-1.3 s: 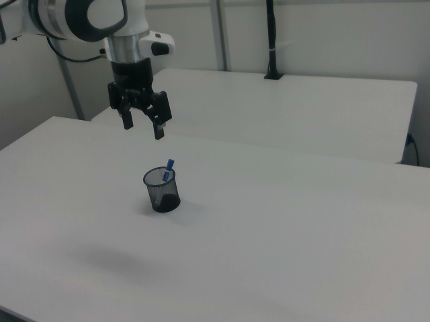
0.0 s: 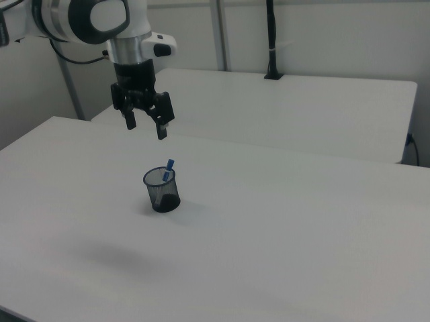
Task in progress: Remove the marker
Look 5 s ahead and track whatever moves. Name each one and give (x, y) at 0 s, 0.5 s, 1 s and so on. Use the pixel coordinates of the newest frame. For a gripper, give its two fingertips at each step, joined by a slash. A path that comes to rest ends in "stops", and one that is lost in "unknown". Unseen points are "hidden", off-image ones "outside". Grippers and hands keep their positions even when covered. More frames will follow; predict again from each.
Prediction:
blue and white marker: (164, 183) (164, 183) (164, 183) (164, 183) (164, 184) (166, 185) (168, 182) (167, 177) (143, 186) (120, 196) (98, 206)
gripper: (162, 137)/(134, 129) (168, 138)/(140, 130) (171, 147)/(147, 139) (172, 164)/(149, 156) (177, 173)/(158, 166) (177, 173)/(163, 168) (173, 171)/(168, 169) (177, 156)/(172, 155) (177, 138)/(173, 136) (137, 157)/(131, 155) (111, 191)/(105, 189)

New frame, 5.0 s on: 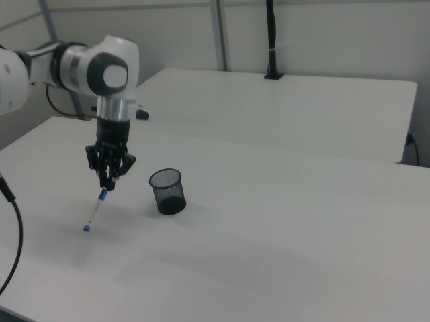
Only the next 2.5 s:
blue and white marker: (97, 205) (110, 227) (113, 230) stops
gripper: (111, 189)/(105, 187) (113, 211)/(106, 209) (118, 219)/(111, 217) (135, 190)/(110, 186) (153, 147)/(125, 141) (159, 141)/(137, 132)

